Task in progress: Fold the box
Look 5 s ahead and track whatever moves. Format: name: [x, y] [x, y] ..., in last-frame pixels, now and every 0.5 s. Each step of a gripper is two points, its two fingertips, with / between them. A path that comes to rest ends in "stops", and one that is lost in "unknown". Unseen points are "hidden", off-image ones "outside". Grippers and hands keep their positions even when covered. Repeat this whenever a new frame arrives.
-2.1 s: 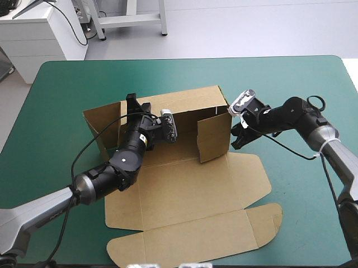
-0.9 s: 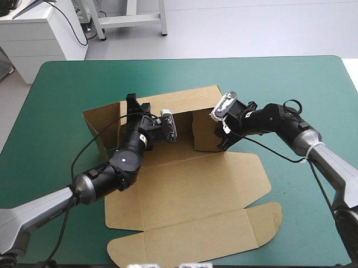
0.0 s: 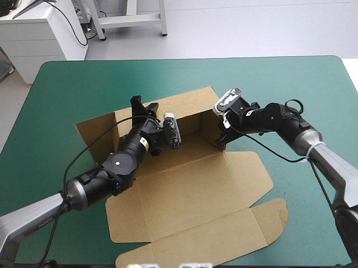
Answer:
brown cardboard box: [183, 179] [192, 185] [192, 185] [193, 185] [206, 186] [217, 187] [218, 185] [214, 179] [210, 174] [211, 174] [214, 173]
left gripper: [156, 104]/[156, 112] [177, 107]/[174, 134] [147, 105]/[158, 130] [115, 103]/[141, 126] [75, 102]/[95, 111] [60, 102]/[78, 106] [59, 102]/[77, 107] [59, 103]/[77, 108] [61, 105]/[79, 110] stops
right gripper: [220, 123]/[218, 127] [220, 123]/[218, 127] [220, 123]/[218, 127] [220, 123]/[218, 127] [232, 123]/[229, 126] [243, 123]/[239, 125] [247, 119]/[242, 122] [244, 114]/[239, 116] [243, 110]/[236, 112] [243, 119]/[235, 122] [243, 119]/[239, 120]

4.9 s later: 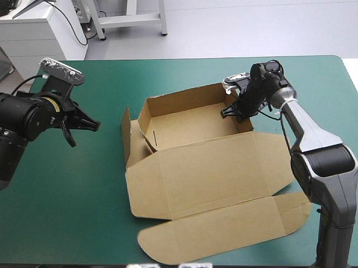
brown cardboard box: [213, 174] [219, 171] [230, 155] [242, 136] [244, 134] [247, 132] [244, 126] [241, 120] [235, 116] [221, 117] [213, 126]
left gripper: [63, 107]/[81, 112] [63, 107]/[81, 112] [66, 108]/[82, 112] [69, 109]/[84, 112] [114, 100]/[123, 104] [160, 91]/[163, 95] [171, 85]/[176, 91] [174, 80]/[183, 88] [171, 79]/[182, 88] [157, 79]/[170, 86] [145, 87]/[158, 92]
right gripper: [242, 120]/[238, 122] [245, 114]/[241, 116] [271, 98]/[267, 100] [302, 80]/[297, 82] [302, 80]/[297, 81] [302, 79]/[297, 81] [298, 75]/[293, 77] [293, 71]/[288, 73] [285, 71]/[280, 72] [268, 73]/[263, 74] [257, 79]/[252, 80]

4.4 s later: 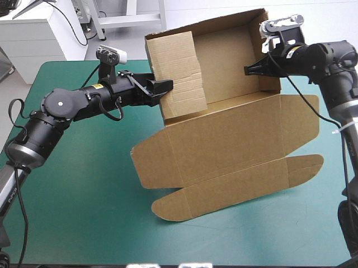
brown cardboard box: [222, 116] [214, 125] [207, 134] [202, 143] [201, 157] [200, 170] [201, 170] stops
left gripper: [159, 78]/[172, 85] [147, 86]/[160, 91] [135, 94]/[148, 97] [129, 103]/[140, 103] [135, 114]/[144, 114] [140, 123]/[148, 124] [125, 113]/[136, 114] [110, 103]/[123, 105] [96, 106]/[112, 109] [87, 145]/[102, 147] [78, 183]/[92, 186]
right gripper: [270, 71]/[265, 73] [259, 78]/[254, 79] [248, 84]/[243, 85] [240, 91]/[235, 93] [239, 108]/[234, 109] [238, 123]/[233, 124] [238, 114]/[233, 116] [238, 106]/[232, 107] [237, 101]/[231, 103] [236, 107]/[229, 110] [235, 113]/[226, 116]

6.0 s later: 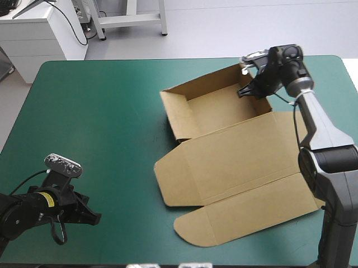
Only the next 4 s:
brown cardboard box: [239, 157] [296, 139] [322, 143] stops
left gripper: [74, 197]/[88, 199] [73, 194]/[87, 196] [72, 189]/[87, 192] [73, 186]/[87, 188] [74, 183]/[88, 186] [76, 184]/[90, 186] [75, 191]/[89, 194] [70, 196]/[85, 199] [65, 200]/[81, 203]
right gripper: [262, 97]/[257, 99] [335, 90]/[332, 91] [357, 94]/[355, 94] [357, 93]/[353, 92] [347, 77]/[342, 77] [314, 80]/[301, 80] [293, 124]/[278, 123] [300, 176]/[283, 175] [305, 217]/[286, 216]

